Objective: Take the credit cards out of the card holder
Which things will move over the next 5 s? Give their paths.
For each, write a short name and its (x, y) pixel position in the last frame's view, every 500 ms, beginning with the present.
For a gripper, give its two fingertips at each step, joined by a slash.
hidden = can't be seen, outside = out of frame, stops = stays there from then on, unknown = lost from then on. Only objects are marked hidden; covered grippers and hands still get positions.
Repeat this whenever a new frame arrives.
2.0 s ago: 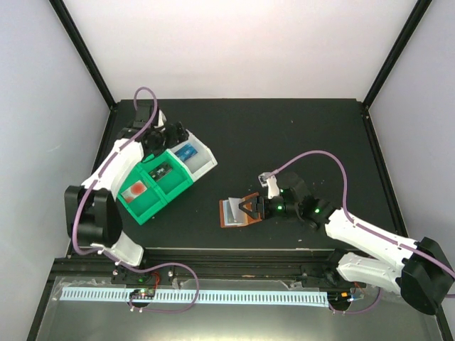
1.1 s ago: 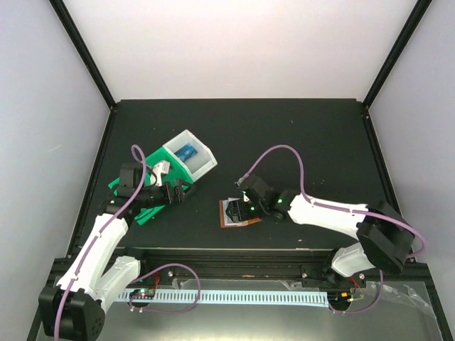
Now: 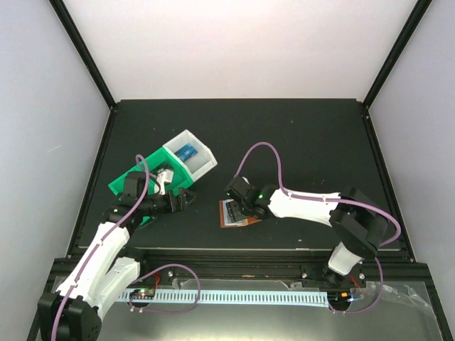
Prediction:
brown card holder: (240, 211) (241, 209) (243, 208) (244, 209) (238, 213) (233, 217) stops
black VIP card: (235, 211) (236, 211) (238, 212) (238, 211) (231, 212) (226, 217) (226, 220) stops
left gripper: (196, 195)/(196, 197) (197, 196)/(197, 198) (199, 198)/(199, 200) (201, 200)/(201, 203) (208, 201)/(208, 204) (220, 203)/(220, 205) (232, 205)/(232, 207) (233, 207)/(233, 209) (232, 209)/(232, 212) (230, 210)/(230, 212) (228, 210)/(228, 212)
right gripper: (230, 207)/(232, 214) (232, 207)/(234, 213) (238, 210)/(240, 214) (245, 211)/(247, 215) (246, 213)/(246, 216) (243, 216)/(243, 219) stops

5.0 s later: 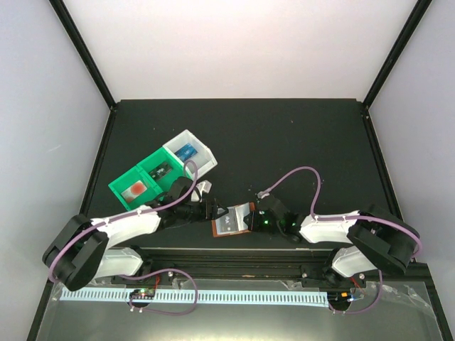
black VIP card: (227, 220) (227, 221) (228, 221) hidden hidden hidden hidden (246, 218) stops
left gripper: (228, 210)/(228, 212) (232, 210)/(232, 212) (232, 210)/(232, 212) (233, 210)/(233, 212) (235, 210)/(235, 212) (237, 212)/(237, 214) (243, 214)/(243, 216) (249, 215)/(249, 217) (244, 215)/(244, 217) (238, 215)/(238, 217) (237, 213)/(237, 217)
right gripper: (243, 218)/(243, 220) (244, 219)/(244, 221) (245, 219)/(245, 221) (244, 219)/(244, 221) (243, 219)/(243, 222) (247, 219)/(247, 221) (252, 217)/(252, 220) (258, 215)/(258, 218) (253, 214)/(253, 217) (247, 213)/(247, 215) (250, 217)/(250, 219)

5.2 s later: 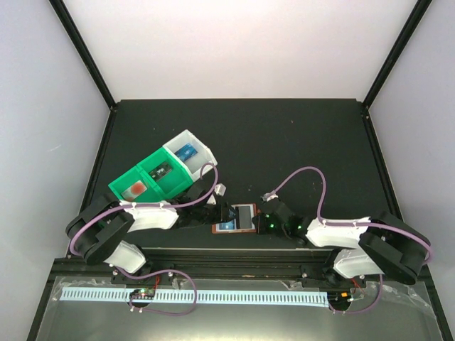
black VIP card: (245, 217) (244, 217) (243, 217) (243, 218) (242, 217) (242, 217) (241, 216) (236, 215) (229, 212) (226, 207) (226, 200)
left gripper: (237, 212)/(236, 217) (239, 211)/(238, 215) (237, 211)/(236, 215) (236, 211)/(235, 215) (239, 210)/(238, 214) (238, 210)/(237, 213) (236, 211)/(235, 214) (232, 210)/(232, 212) (225, 207)/(225, 210) (221, 204)/(221, 206) (220, 200)/(220, 203)
right gripper: (252, 219)/(252, 221) (253, 220)/(253, 222) (248, 212)/(248, 214) (249, 217)/(249, 219) (247, 216)/(247, 218) (247, 216)/(247, 218) (247, 216)/(247, 218) (247, 216)/(247, 218) (247, 214)/(247, 217) (246, 209)/(247, 213) (242, 198)/(245, 205)

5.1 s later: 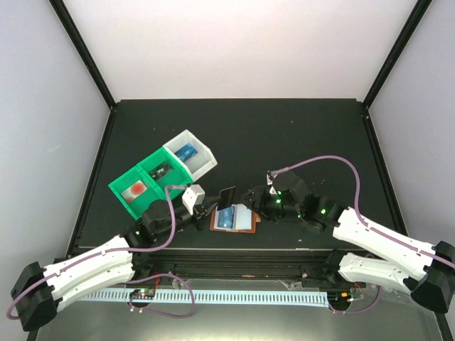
black VIP card: (226, 198) (229, 203) (231, 203) (231, 202) (230, 203) (233, 205) (243, 204) (244, 209) stops
left gripper: (220, 199)/(220, 202) (225, 205)/(226, 207) (226, 206)/(227, 208) (227, 205)/(227, 207) (226, 205)/(227, 207) (223, 207)/(227, 210) (227, 207)/(228, 212) (227, 211)/(232, 220) (228, 211)/(233, 221) (232, 211)/(234, 219) (233, 213)/(233, 216)
right gripper: (241, 196)/(245, 204) (234, 194)/(238, 201) (229, 190)/(237, 201) (228, 193)/(235, 202) (233, 196)/(235, 201) (240, 200)/(241, 202) (251, 200)/(251, 203) (255, 205)/(255, 207) (255, 205)/(255, 207) (257, 207)/(257, 209) (255, 210)/(255, 212)

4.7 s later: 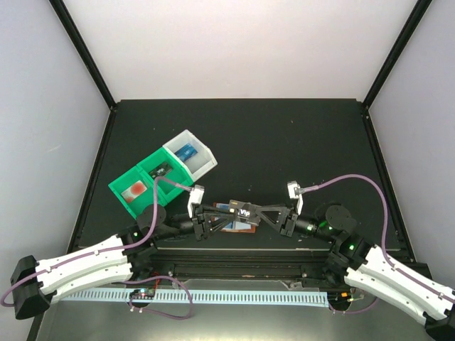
black VIP card: (244, 212) (242, 212) (208, 191) (174, 171) (168, 170) (164, 169) stops
left gripper: (236, 212)/(236, 216) (232, 214)/(232, 216) (202, 194)/(202, 196) (171, 173)/(173, 175) (167, 171)/(169, 173) (164, 170)/(166, 172) (166, 170)/(168, 172) (167, 170)/(169, 173) (167, 170)/(169, 173) (168, 165)/(172, 171) (174, 156)/(178, 166)

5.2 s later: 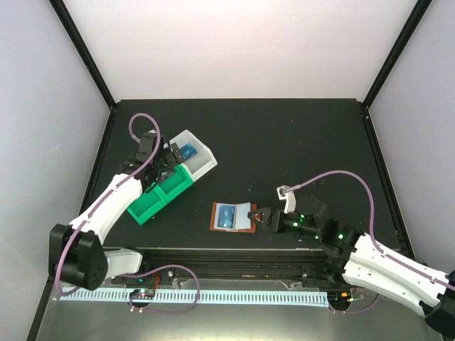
left gripper: (178, 151)/(181, 163) (203, 184)/(203, 187) (215, 207)/(215, 209) (216, 215)/(216, 217) (216, 220)/(216, 222) (216, 219)/(216, 221) (216, 220)/(216, 222) (215, 220)/(215, 222) (216, 217)/(216, 219) stops
right gripper: (248, 213)/(248, 216) (238, 218)/(238, 220) (229, 212)/(229, 215) (230, 214)/(230, 216) stops

